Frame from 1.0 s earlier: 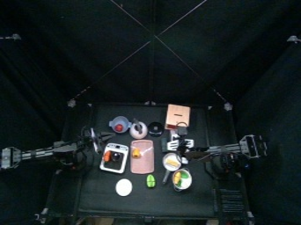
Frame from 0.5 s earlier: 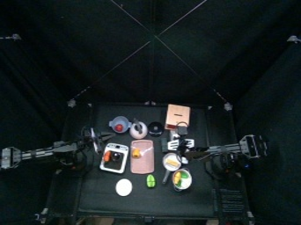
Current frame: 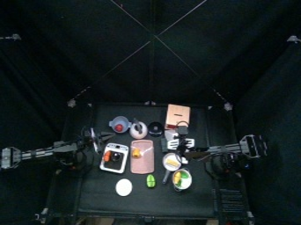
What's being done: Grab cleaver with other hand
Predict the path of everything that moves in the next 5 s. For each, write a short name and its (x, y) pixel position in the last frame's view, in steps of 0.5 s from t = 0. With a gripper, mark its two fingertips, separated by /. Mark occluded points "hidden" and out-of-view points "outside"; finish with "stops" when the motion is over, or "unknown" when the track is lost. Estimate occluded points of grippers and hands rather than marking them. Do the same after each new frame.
toy cleaver: (174, 138) (174, 138) (174, 138) (175, 139) (176, 140) (177, 142) (167, 147) (154, 153) (147, 153) (141, 151) (138, 148)
robot's left gripper: (114, 133)/(115, 139) (114, 133)/(115, 139) (114, 133)/(115, 139) (113, 133)/(115, 139) (114, 134)/(115, 139) (114, 134)/(115, 139) (114, 134)/(115, 140) (115, 141)/(115, 147) (118, 144)/(118, 156) (126, 145)/(125, 157) (126, 144)/(125, 156)
robot's right gripper: (173, 138)/(177, 137) (173, 139)/(178, 138) (175, 141)/(179, 141) (177, 143)/(181, 142) (178, 144)/(183, 143) (180, 144)/(184, 142) (174, 148)/(177, 145) (164, 155)/(165, 150) (157, 156)/(158, 152) (153, 155)/(154, 150) (151, 154)/(152, 149)

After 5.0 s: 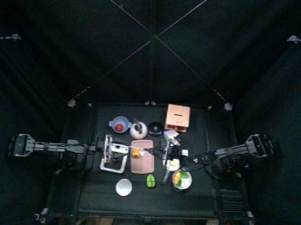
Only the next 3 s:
robot's left gripper: (126, 144)/(125, 156) (128, 147)/(127, 157) (128, 150)/(127, 158) (129, 147)/(127, 156) (128, 148)/(127, 156) (129, 149)/(128, 155) (128, 151)/(127, 153)

